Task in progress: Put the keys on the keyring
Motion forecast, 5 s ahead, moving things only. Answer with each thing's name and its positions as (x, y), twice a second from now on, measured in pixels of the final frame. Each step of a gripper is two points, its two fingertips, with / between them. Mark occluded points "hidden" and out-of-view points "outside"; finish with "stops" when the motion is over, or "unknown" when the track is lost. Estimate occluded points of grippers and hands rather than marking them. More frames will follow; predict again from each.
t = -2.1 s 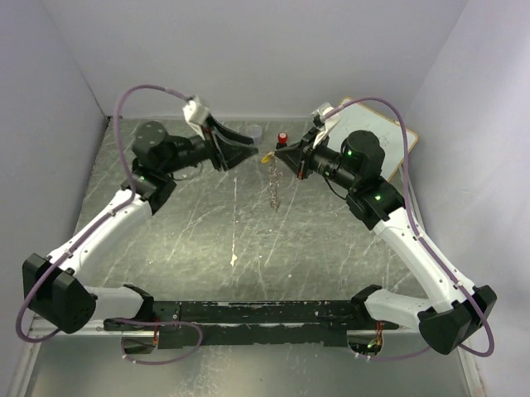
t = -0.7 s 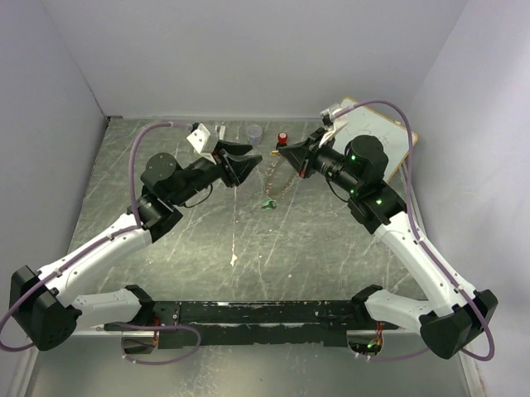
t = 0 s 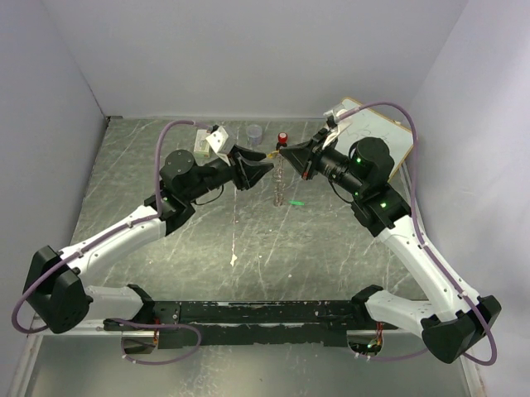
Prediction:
large metal keyring: (278, 180) (280, 180) (271, 183) (271, 183) (270, 184) (271, 186) (270, 189) stops
key with green tag: (296, 203) (273, 207) (259, 215) (258, 213) (260, 214) (266, 214) (261, 217) stops
robot's left gripper: (266, 155)/(273, 165) (271, 153)/(278, 163) (273, 152)/(279, 161) (278, 157)/(278, 157) (276, 159)/(276, 159) (275, 160)/(275, 160) (278, 165)/(278, 165) stops
robot's right gripper: (281, 149)/(282, 148) (278, 151)/(279, 151) (276, 154)/(277, 153) (280, 150)/(281, 150) (282, 151)/(282, 151) (283, 152)/(286, 151) (276, 155)/(285, 148) (273, 159)/(279, 152) (270, 160)/(272, 158) (271, 159)/(272, 158) (270, 164)/(273, 158)

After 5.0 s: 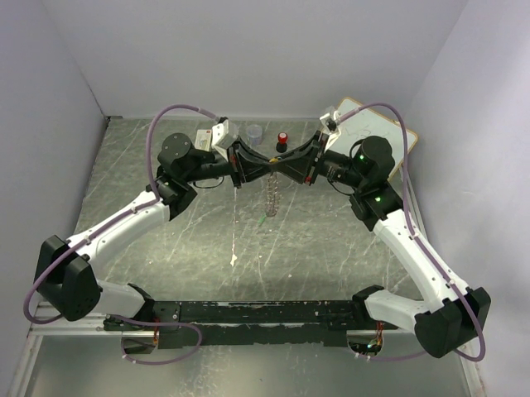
key with green tag: (264, 219) (269, 221) (268, 221) (269, 218) (274, 216) (275, 218) (273, 220) (274, 219) (276, 216) (278, 213) (271, 217)
robot's right gripper: (271, 162)/(273, 159) (271, 164)/(274, 158) (272, 161)/(278, 152) (271, 158)/(276, 150) (273, 155)/(273, 154) (283, 155)/(284, 154) (287, 152)/(296, 142) (288, 150)/(296, 144) (287, 152)/(293, 147) (283, 154)/(287, 150) (280, 154)/(282, 152)

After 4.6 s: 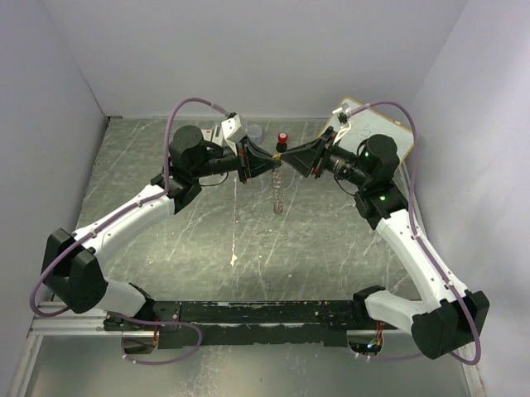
key with green tag: (278, 212) (269, 218) (271, 218) (271, 217) (271, 215) (271, 213) (273, 215) (275, 217) (276, 219) (276, 217) (278, 209)
robot's left gripper: (280, 163)/(280, 163) (281, 163)/(281, 163) (281, 163)/(281, 163) (281, 160)/(282, 165) (261, 143)/(274, 165) (271, 160)/(274, 166) (274, 159)/(278, 167) (274, 155)/(280, 167) (276, 150)/(281, 162) (275, 147)/(282, 161) (266, 144)/(274, 156)
robot's right gripper: (281, 155)/(286, 151) (279, 154)/(281, 152) (280, 153)/(280, 153) (281, 152)/(281, 152) (282, 151)/(282, 151) (282, 151)/(283, 150) (282, 151)/(282, 150) (281, 152)/(282, 151) (281, 152)/(281, 151) (282, 151)/(283, 150) (289, 143)/(289, 143)

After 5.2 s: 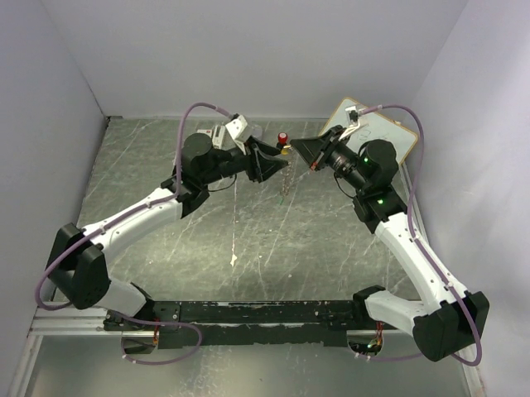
large metal keyring: (288, 172) (287, 170) (282, 178) (289, 173) (291, 171) (293, 173) (291, 180) (283, 186) (280, 179) stops
key with yellow tag: (286, 149) (287, 147) hidden hidden (294, 153) (291, 153) (284, 156) (283, 160) (285, 161) (284, 161) (281, 157)
key with green tag: (282, 199) (278, 195) (279, 202) hidden hidden (307, 188) (289, 204) (266, 220) (268, 208) (266, 210) (272, 201)
robot's left gripper: (281, 152)/(288, 163) (259, 150)/(268, 160) (237, 158)/(248, 167) (244, 167)/(253, 174) (264, 175)/(270, 183) (277, 163)/(283, 173) (285, 166)/(290, 177) (287, 165)/(292, 176) (290, 167)/(291, 170) (290, 168)/(290, 168) (284, 166)/(284, 166)
robot's right gripper: (292, 140)/(293, 140) (292, 140)/(293, 140) (280, 153)/(281, 152) (297, 147)/(298, 147) (297, 145)/(298, 145) (295, 146)/(296, 146) (290, 148)/(291, 148) (287, 154)/(288, 154) (286, 155)/(286, 155) (288, 154)/(289, 154) (292, 156)/(293, 156)

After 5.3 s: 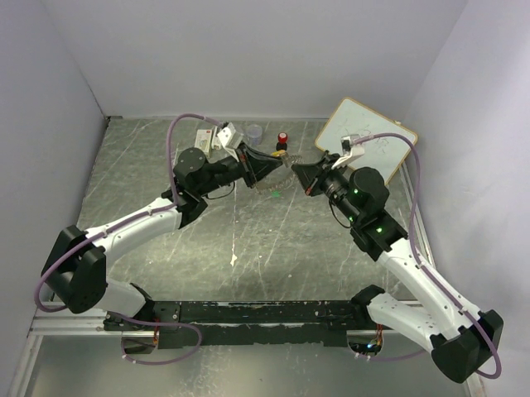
key with yellow tag: (279, 153) (277, 150) (277, 159) (277, 162) (278, 158) (279, 156) (284, 155) (287, 152) (287, 143) (285, 139) (283, 143)
key with green tag: (276, 194) (277, 191) (268, 201) (269, 204) (263, 205) (264, 205) (269, 206) (271, 206) (270, 205) (275, 206) (280, 210)
robot's left gripper: (281, 160)/(281, 160) (280, 157)/(280, 157) (281, 168)/(281, 168) (281, 170)/(281, 170) (280, 165)/(280, 165) (279, 163)/(279, 163) (278, 160)/(278, 160) (279, 158)/(279, 158) (258, 150)/(265, 154) (259, 137)/(267, 146) (279, 149)/(285, 160)
robot's right gripper: (293, 165)/(294, 164) (291, 169)/(299, 168) (279, 157)/(289, 152) (281, 154)/(288, 150) (279, 157)/(284, 153) (283, 155)/(284, 154) (289, 164)/(290, 163) (290, 161)/(290, 161) (292, 147)/(293, 147) (289, 144)/(290, 144) (287, 150)/(287, 149)

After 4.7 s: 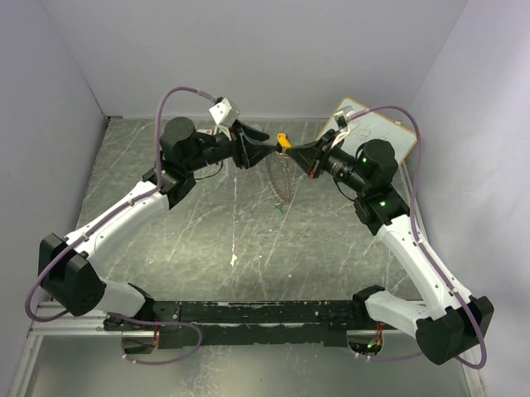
key with green tag: (279, 208) (280, 213) (276, 208) (270, 209) (269, 209) (272, 209) (275, 209) (276, 211) (275, 213) (277, 212) (279, 210)
robot's left gripper: (269, 137)/(276, 148) (280, 155)/(284, 163) (280, 159)/(280, 159) (272, 159)/(272, 159) (253, 143)/(265, 152) (266, 144)/(275, 158) (273, 156)/(279, 171) (278, 158)/(283, 171) (282, 160)/(285, 168) (284, 162)/(284, 162) (278, 162)/(278, 162)
robot's right gripper: (287, 149)/(288, 148) (286, 151)/(287, 151) (286, 151)/(287, 151) (281, 161)/(282, 160) (286, 157)/(287, 156) (289, 150)/(290, 149) (287, 153)/(288, 152) (286, 154)/(286, 154) (285, 155)/(286, 154) (286, 153)/(287, 152) (282, 157)/(283, 156)

